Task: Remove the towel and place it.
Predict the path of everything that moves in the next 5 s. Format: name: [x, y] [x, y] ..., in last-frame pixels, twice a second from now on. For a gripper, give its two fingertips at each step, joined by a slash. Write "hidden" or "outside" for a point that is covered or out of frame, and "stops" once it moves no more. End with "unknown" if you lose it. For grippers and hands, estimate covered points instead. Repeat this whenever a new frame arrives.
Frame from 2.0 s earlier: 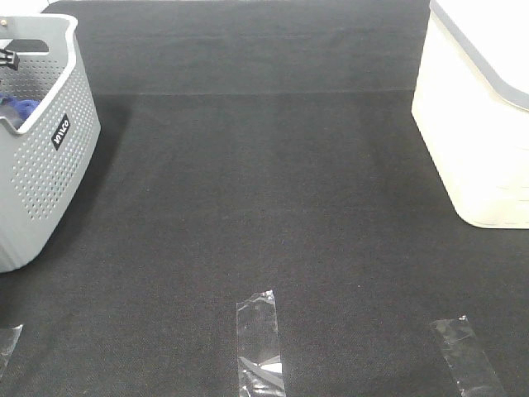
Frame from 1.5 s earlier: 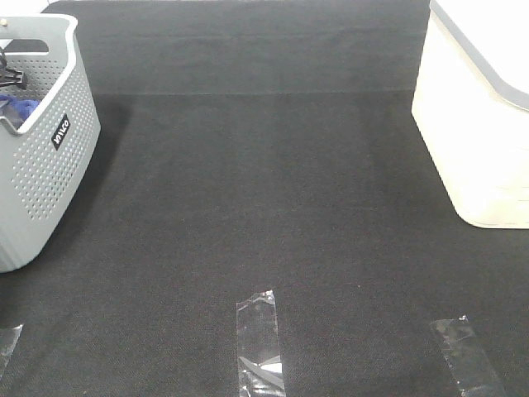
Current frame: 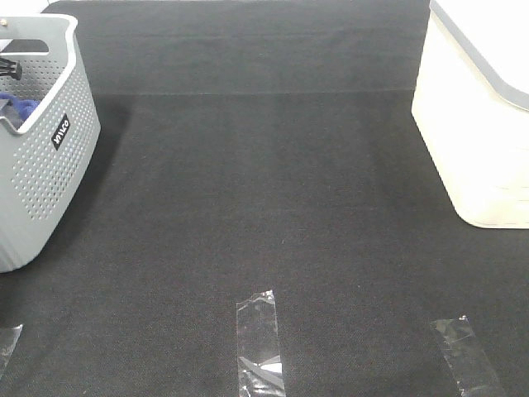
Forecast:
grey towel: [8, 114] [8, 114] [8, 114] [8, 111] [7, 95] [13, 81] [45, 75] [77, 68] [104, 65] [121, 65] [130, 74]
right gripper: outside outside outside outside outside outside outside outside [393, 176]/[391, 150] [248, 136]/[241, 117] [185, 141]/[181, 120]

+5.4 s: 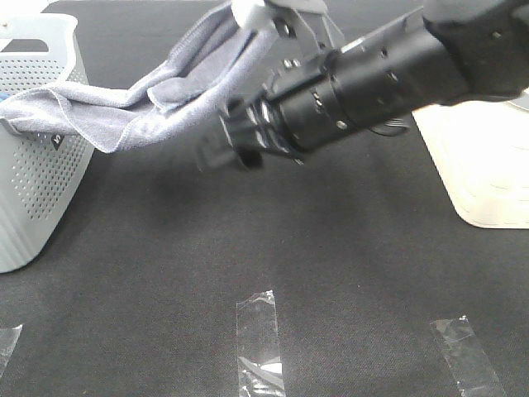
grey towel: [149, 93] [155, 94] [155, 98] [151, 103] [150, 106] [152, 100] [150, 98] [146, 98] [139, 100] [146, 105] [185, 108]
right gripper: [202, 167]/[198, 145] [234, 151]/[228, 117] [219, 127]/[213, 94] [180, 100]/[176, 74] [150, 86]/[147, 67] [145, 105]/[143, 84] [150, 106]/[145, 83] [145, 100]/[140, 79] [131, 90]/[126, 70] [141, 107]/[136, 90] [213, 130]/[207, 117]

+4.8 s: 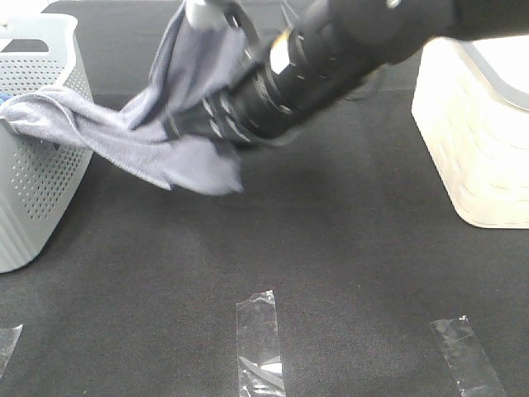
grey towel: [161, 112] [221, 104] [208, 88] [295, 102] [257, 78] [283, 69] [282, 65] [287, 60] [287, 65] [286, 71] [289, 99]
right gripper: [172, 136]/[167, 122] [274, 121]/[267, 110] outside outside outside outside outside outside outside outside outside

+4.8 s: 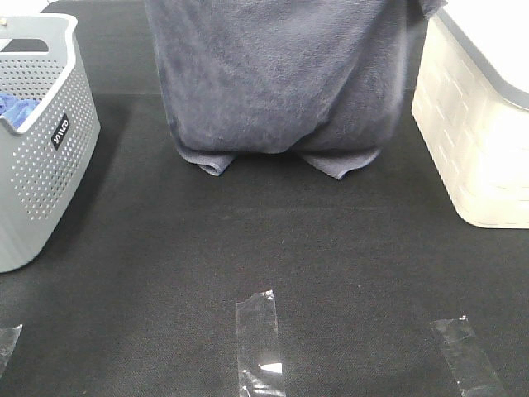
grey towel: [285, 74] [295, 135] [293, 216] [294, 275] [285, 285] [276, 286] stops
left gripper: outside outside [116, 260]/[125, 260] outside outside outside outside [84, 128]/[155, 136] [105, 119]/[170, 124] [135, 116]/[191, 118] [154, 130]/[202, 128]
right gripper: outside outside [485, 232]/[493, 238] outside outside outside outside [415, 108]/[461, 119] [387, 98]/[427, 107] [359, 105]/[391, 108] [358, 138]/[387, 135]

